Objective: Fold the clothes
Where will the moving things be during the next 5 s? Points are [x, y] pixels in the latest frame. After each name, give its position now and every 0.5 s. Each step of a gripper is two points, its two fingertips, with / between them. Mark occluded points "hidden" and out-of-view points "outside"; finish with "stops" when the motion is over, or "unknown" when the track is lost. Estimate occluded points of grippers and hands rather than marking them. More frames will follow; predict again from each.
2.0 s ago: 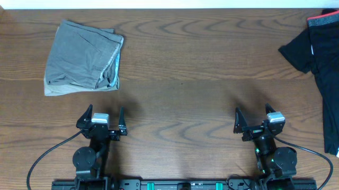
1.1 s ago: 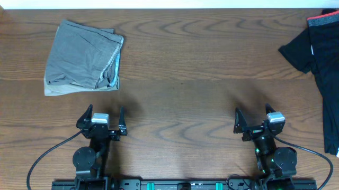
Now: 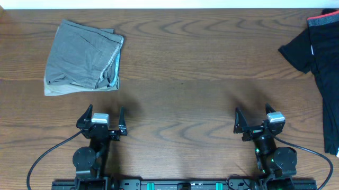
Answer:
robot's left gripper: [92, 105]/[121, 108] [93, 105]/[121, 108] [94, 106]/[122, 108] [93, 105]/[122, 108] [103, 105]/[130, 110] [96, 95]/[126, 101] [101, 68]/[128, 69] [107, 47]/[133, 50] [113, 59]/[136, 60] [116, 62]/[139, 62] [116, 62]/[139, 62]
robot's right gripper: [237, 108]/[264, 104] [237, 108]/[264, 104] [237, 108]/[264, 104] [237, 108]/[264, 104] [237, 106]/[264, 101] [232, 107]/[256, 102] [234, 72]/[259, 74] [254, 47]/[275, 51] [283, 40]/[302, 48] [310, 40]/[326, 50] [311, 54]/[326, 65]

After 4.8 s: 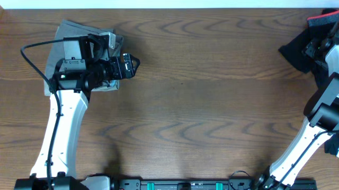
black leggings with red waistband: [327, 74] [327, 74] [326, 73] [314, 75] [282, 78] [257, 76] [254, 75] [254, 75] [278, 83] [308, 93] [312, 97]
black t-shirt: [315, 66] [315, 66] [313, 65] [301, 68] [271, 74] [248, 75] [247, 75] [247, 75] [270, 83] [299, 92] [304, 94]
robot's right gripper: [309, 51]/[324, 61] [316, 58]/[328, 66] [325, 66]/[325, 66] [297, 44]/[297, 44] [230, 50]/[230, 50] [211, 54]/[211, 54] [220, 51]/[220, 51] [234, 44]/[234, 44] [250, 60]/[250, 60] [310, 75]/[310, 75] [336, 79]/[336, 79]

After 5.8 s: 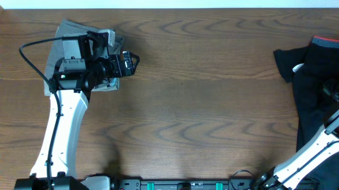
black leggings with red waistband: [319, 103] [322, 100] [325, 95] [326, 92] [326, 92] [326, 92] [313, 84] [301, 75] [289, 66] [254, 74] [219, 82]
black t-shirt: [313, 98] [315, 96] [318, 91] [319, 90] [319, 90] [319, 90] [311, 91] [304, 93] [297, 95] stops
white garment: hidden hidden hidden hidden hidden hidden hidden hidden [309, 106] [310, 101] [311, 96]
robot's right gripper: [321, 106]/[321, 106] outside [327, 78]/[332, 83] [330, 76]/outside [315, 97]/[329, 105] [318, 107]/[322, 110] [336, 106]/[336, 106] [318, 95]/[318, 95] [289, 51]/[289, 51] [233, 37]/[233, 37] [191, 51]/[191, 51]

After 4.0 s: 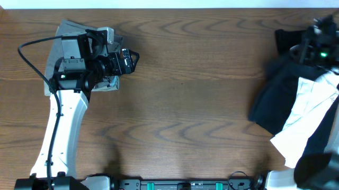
black leggings with red waistband: [289, 66] [254, 74] [219, 82] [191, 88] [191, 87] [191, 87] [191, 87] [191, 87] [190, 87] [189, 87] [191, 84]
black t-shirt: [297, 95] [297, 95] [297, 95] [297, 95] [297, 95] [299, 95] [309, 95] [316, 95] stops
white garment: [309, 106] [310, 101] [311, 96] [311, 92] [311, 92] [313, 92] [319, 94] [327, 100] stops
robot's right gripper: [289, 51]/[289, 51] [233, 37]/[233, 37] [191, 51]/[191, 51] [178, 67]/[181, 64] [267, 61]/[267, 61] [279, 93]/[279, 93] [332, 121]/[332, 121] outside [250, 64]/[261, 68] [230, 65]/[240, 69] [241, 60]/[241, 60]

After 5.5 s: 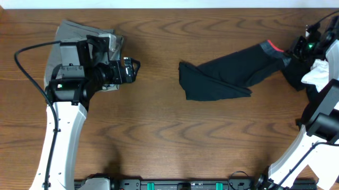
black leggings with red waistband: [232, 74] [232, 74] [232, 74] [230, 75] [225, 75] stops
robot's left gripper: [116, 63]/[140, 65] [168, 66]/[188, 74] [185, 72]/[203, 65] [186, 84]/[189, 81] [156, 77]/[158, 76] [159, 67]/[171, 64] [199, 74]/[214, 85] [194, 79]/[208, 89] [187, 73]/[205, 85] [188, 67]/[208, 76] [188, 75]/[203, 81]
robot's right gripper: [284, 54]/[284, 54] [281, 58]/[281, 58] [279, 60]/[279, 60] [279, 60]/[279, 60] [280, 62]/[280, 62] [280, 63]/[280, 64] stops

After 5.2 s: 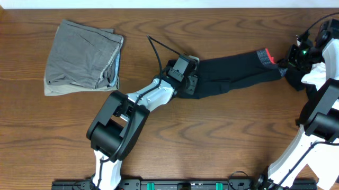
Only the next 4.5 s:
black leggings with red waistband: [224, 74] [216, 75] [228, 75] [240, 74] [252, 74] [257, 73] [256, 73] [253, 72] [252, 70] [249, 68]
robot's left gripper: [187, 79]/[195, 82] [167, 78]/[168, 78] [136, 68]/[140, 69] [128, 69]/[145, 70] [180, 74]/[195, 82] [211, 88]/[220, 97] [181, 82]/[189, 87] [196, 74]/[210, 83] [199, 86]/[205, 91] [173, 77]/[182, 82]
robot's right gripper: [280, 65]/[280, 65] [279, 65]/[279, 65] [282, 67]/[282, 67] [304, 61]/[304, 61] [319, 33]/[319, 33] [312, 36]/[312, 36] [311, 37]/[311, 37] [311, 37]/[311, 37] stops

